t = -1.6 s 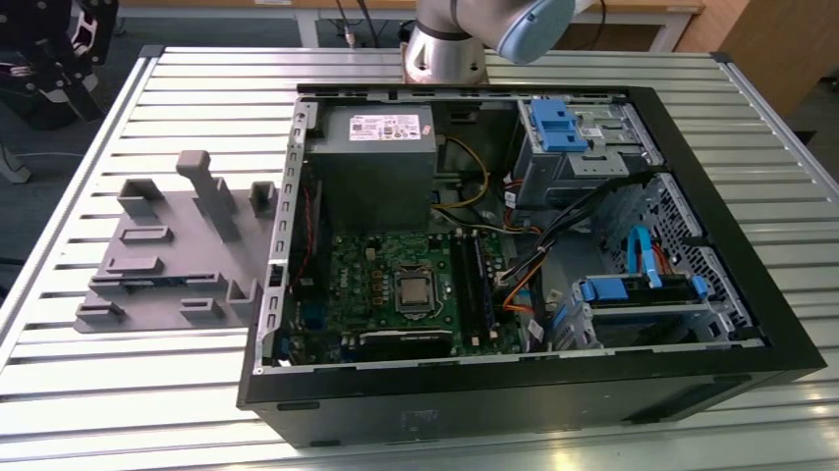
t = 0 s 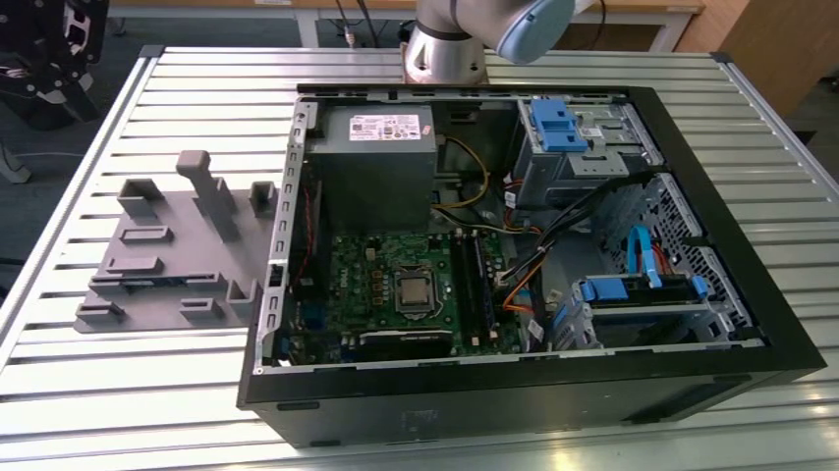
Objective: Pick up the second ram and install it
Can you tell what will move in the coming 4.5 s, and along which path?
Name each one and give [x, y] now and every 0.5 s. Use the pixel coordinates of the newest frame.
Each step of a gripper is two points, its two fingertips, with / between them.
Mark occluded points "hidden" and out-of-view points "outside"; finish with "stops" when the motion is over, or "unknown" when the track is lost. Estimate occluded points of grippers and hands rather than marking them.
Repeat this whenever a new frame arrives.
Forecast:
gripper: [85, 118]/[84, 118] [85, 118]/[84, 119] [85, 118]/[84, 119] [84, 118]/[83, 119] [83, 119]/[82, 119] [81, 119]/[81, 119] [80, 119]/[79, 120] [78, 120]/[78, 120] [77, 120]/[76, 121] [68, 121]/[68, 121]

